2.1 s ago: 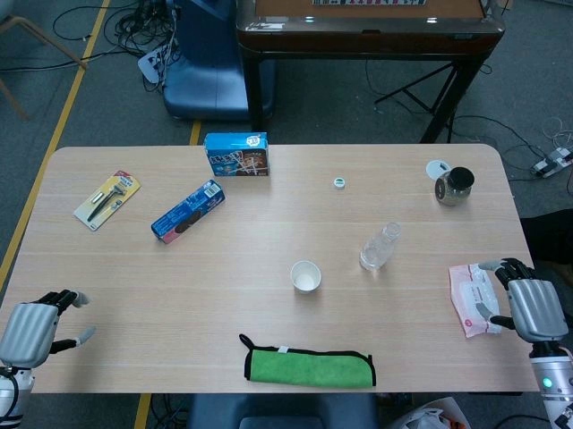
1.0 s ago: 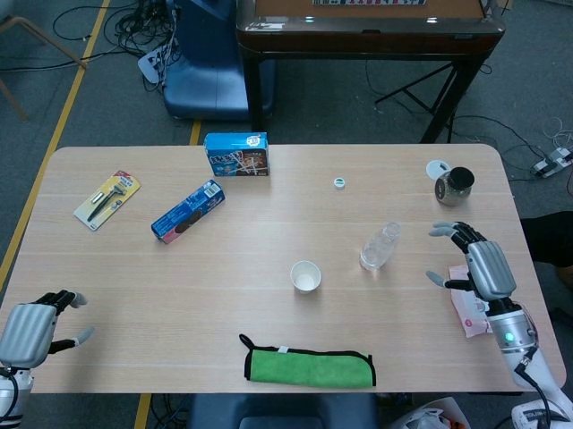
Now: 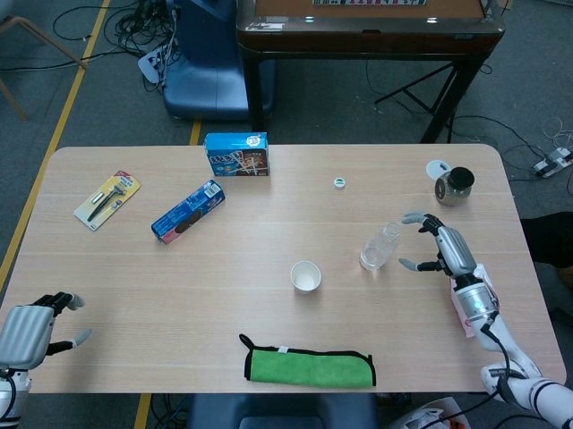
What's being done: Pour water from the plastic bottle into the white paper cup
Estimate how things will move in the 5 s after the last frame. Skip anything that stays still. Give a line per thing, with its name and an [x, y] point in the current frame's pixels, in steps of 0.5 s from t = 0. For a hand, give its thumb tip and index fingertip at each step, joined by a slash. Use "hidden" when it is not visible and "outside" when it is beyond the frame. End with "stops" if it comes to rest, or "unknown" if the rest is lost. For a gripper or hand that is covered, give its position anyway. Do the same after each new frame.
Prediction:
clear plastic bottle: [380, 247] [378, 247] [375, 248] [371, 249] [367, 250] [363, 248] [356, 242] [351, 237] [350, 237] [354, 239] [357, 240]
left robot hand: [90, 330]/[83, 304] [88, 330]/[81, 304] [86, 329]/[78, 304] [84, 329]/[76, 304] [83, 329]/[75, 304] [80, 328]/[72, 303] [77, 327]/[68, 302] [74, 326]/[65, 302] stops
right robot hand: [399, 259]/[402, 222] [384, 260]/[384, 223] [370, 261]/[369, 225] [361, 262]/[359, 228] [355, 263]/[353, 232] [351, 261]/[351, 234] [348, 256]/[346, 227] [348, 252]/[342, 222] [351, 250]/[342, 221] [353, 252]/[339, 226] [355, 254]/[340, 229]

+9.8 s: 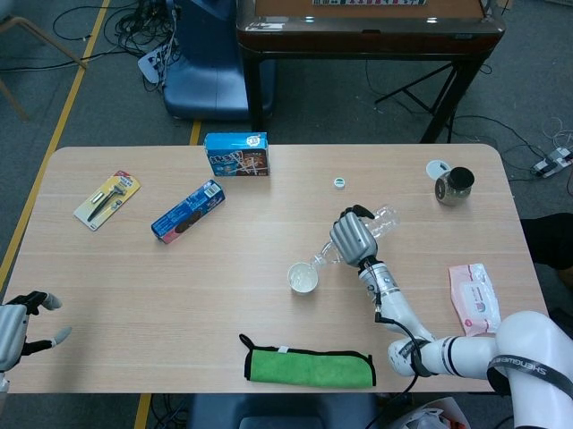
right robot hand: [354, 253]/[336, 231] [354, 253]/[336, 231] [353, 253]/[335, 231] [352, 254]/[334, 231] [351, 254]/[333, 231] [351, 254]/[334, 231] [350, 256]/[338, 229] [346, 253]/[342, 223] [343, 251]/[345, 223] [343, 251]/[347, 226] [343, 255]/[346, 230]

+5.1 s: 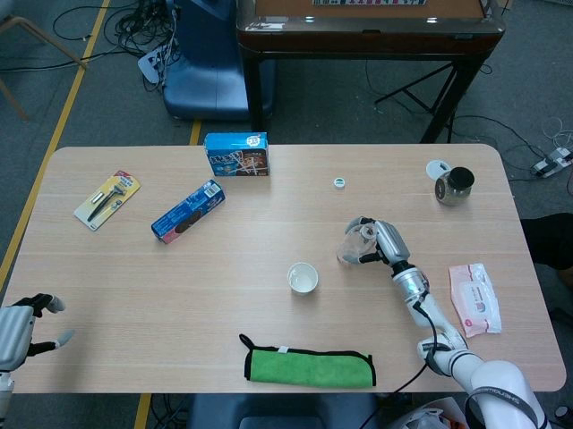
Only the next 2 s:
left robot hand: [73, 331]/[64, 308] [73, 331]/[64, 308] [75, 330]/[66, 307] [77, 326]/[69, 304] [79, 323]/[70, 298]
right robot hand: [343, 256]/[346, 231] [348, 253]/[349, 209] [364, 253]/[364, 206] [403, 264]/[402, 214] [450, 287]/[449, 240]

